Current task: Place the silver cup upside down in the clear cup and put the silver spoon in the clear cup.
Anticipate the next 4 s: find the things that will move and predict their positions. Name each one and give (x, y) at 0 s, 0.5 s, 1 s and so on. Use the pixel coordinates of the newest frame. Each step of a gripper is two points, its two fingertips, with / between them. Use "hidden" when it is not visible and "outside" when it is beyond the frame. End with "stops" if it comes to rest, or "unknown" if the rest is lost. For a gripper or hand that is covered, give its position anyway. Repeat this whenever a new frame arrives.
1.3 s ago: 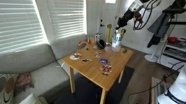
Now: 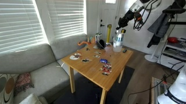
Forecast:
silver spoon: (116, 37) (116, 37) (116, 37) (117, 38) (119, 42) (119, 43) stops
gripper: (117, 30)/(117, 30) (117, 30)/(117, 30) (117, 30)/(117, 30) (118, 33)/(116, 32) (120, 35)/(116, 33) (120, 35)/(116, 32) (120, 31)/(115, 28) (125, 26)/(121, 24) (133, 21)/(130, 22)

